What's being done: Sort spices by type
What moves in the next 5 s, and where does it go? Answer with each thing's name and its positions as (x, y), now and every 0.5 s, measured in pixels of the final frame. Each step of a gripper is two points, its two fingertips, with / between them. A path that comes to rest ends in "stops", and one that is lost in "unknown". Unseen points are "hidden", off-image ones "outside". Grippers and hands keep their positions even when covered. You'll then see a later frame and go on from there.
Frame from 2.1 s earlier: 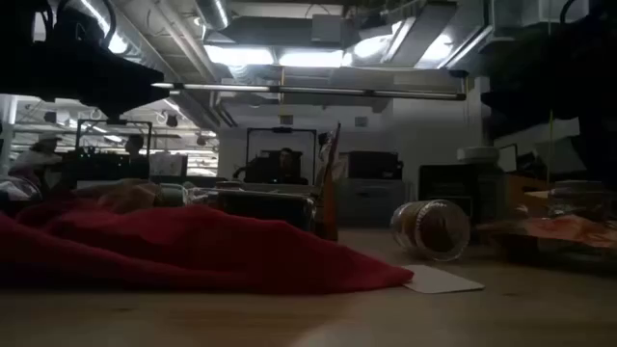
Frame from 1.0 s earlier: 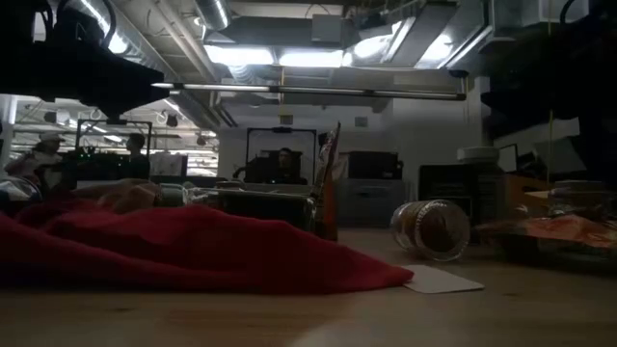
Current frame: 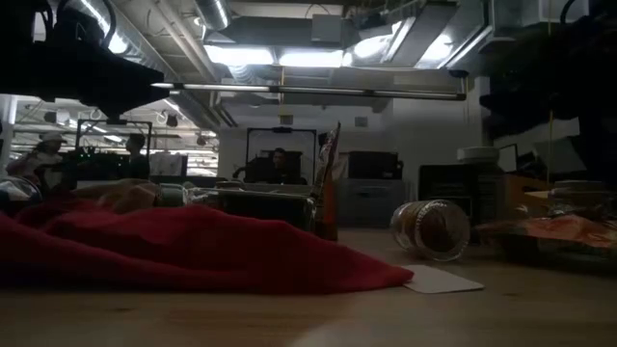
spice jar with white lid: (479, 197) (479, 197) (479, 197) (479, 197) (479, 197) (479, 197) (479, 197) (479, 197) (479, 197) (479, 141) (473, 128)
robot's right gripper: (512, 78)/(482, 101) (503, 83)/(478, 105) (487, 83)/(472, 106) (472, 69)/(459, 93) (469, 111)/(460, 132) (472, 128)/(461, 149) (485, 140)/(468, 158) (487, 177)/(469, 183) (480, 181)/(467, 185) (474, 124)/(463, 127) (470, 120)/(464, 121)

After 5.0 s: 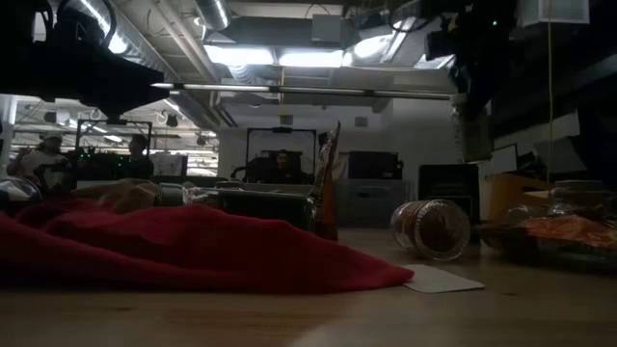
spice jar with white lid: (473, 128) (443, 133) (432, 178) hidden hidden hidden hidden hidden hidden hidden hidden
robot's right gripper: (470, 120)/(464, 121) (437, 130)/(438, 129) (422, 177)/(425, 176) (419, 188)/(422, 187) (419, 188)/(423, 187) (422, 189)/(427, 186) (428, 190)/(433, 185) (423, 165)/(428, 165) (379, 111)/(385, 130) (332, 83)/(350, 106) (316, 102)/(343, 123)

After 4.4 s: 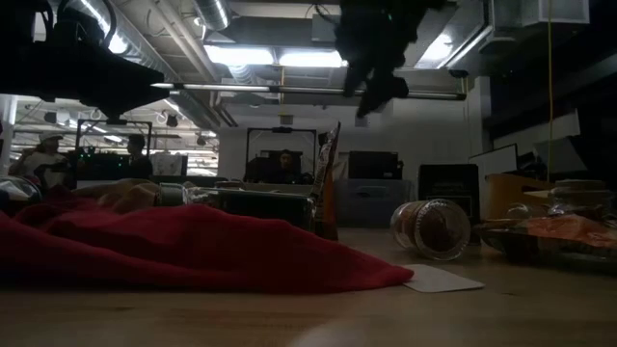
clear packet of orange-brown spice: (329, 185) (330, 185) (330, 184) (329, 181) (339, 141) (394, 63) (455, 66) (475, 121) (478, 178) (480, 196) (480, 196)
robot's right gripper: (342, 92)/(357, 112) (317, 94)/(343, 116) (309, 163)/(339, 176) (317, 207)/(332, 209) (351, 145)/(352, 145) (396, 88)/(396, 88) (474, 91)/(474, 91) (479, 149)/(479, 149) (478, 184)/(479, 184) (475, 193)/(480, 193) (474, 194)/(485, 193)

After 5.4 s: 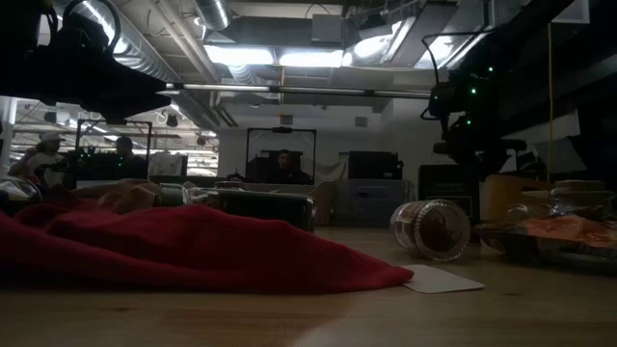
small packet of red spice: (525, 222) (525, 222) (525, 222) (525, 222) (525, 222) (525, 222) (525, 222) (525, 222) (525, 222) (528, 204) (507, 160)
robot's right gripper: (474, 188)/(489, 187) (483, 162)/(498, 161) (483, 140)/(495, 141) (524, 124)/(521, 127) (579, 168)/(553, 163) (600, 198)/(568, 191) (608, 224)/(572, 214) (604, 243)/(567, 230) (591, 244)/(585, 241) (592, 220)/(591, 219) (549, 169)/(548, 168)

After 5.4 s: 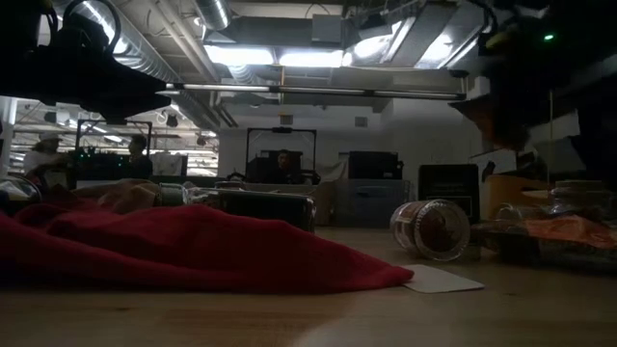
small packet of red spice: (488, 122) (473, 129) (462, 143) (456, 168) (455, 178) (456, 183) (457, 186) hidden hidden hidden hidden
robot's right gripper: (494, 127)/(494, 127) (473, 131)/(474, 131) (463, 146)/(464, 146) (462, 167)/(462, 167) (464, 173)/(465, 173) (464, 173)/(464, 173) (461, 175)/(470, 174) (461, 164)/(472, 162) (439, 139)/(448, 141) (428, 123)/(432, 128) (430, 99)/(429, 107)

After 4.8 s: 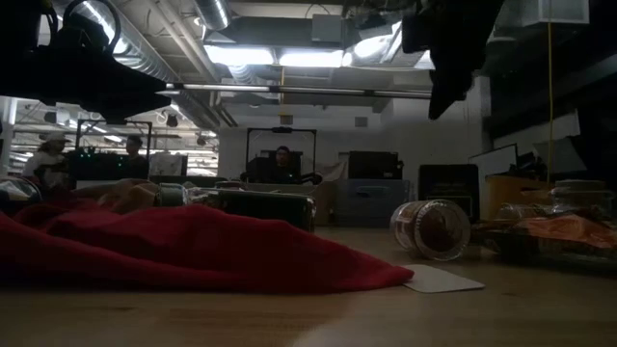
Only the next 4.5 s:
black rectangular spice tin: (449, 204) (449, 204) (449, 204) (449, 204) (449, 204) (432, 192) (362, 137) (308, 119) (306, 154) (304, 184)
robot's right gripper: (433, 109)/(433, 116) (415, 90)/(417, 104) (418, 126)/(420, 146) (430, 163)/(432, 174) (438, 188)/(439, 194) (421, 191)/(422, 193) (345, 124)/(347, 128) (301, 104)/(304, 106) (297, 147)/(300, 147) (301, 178)/(303, 178)

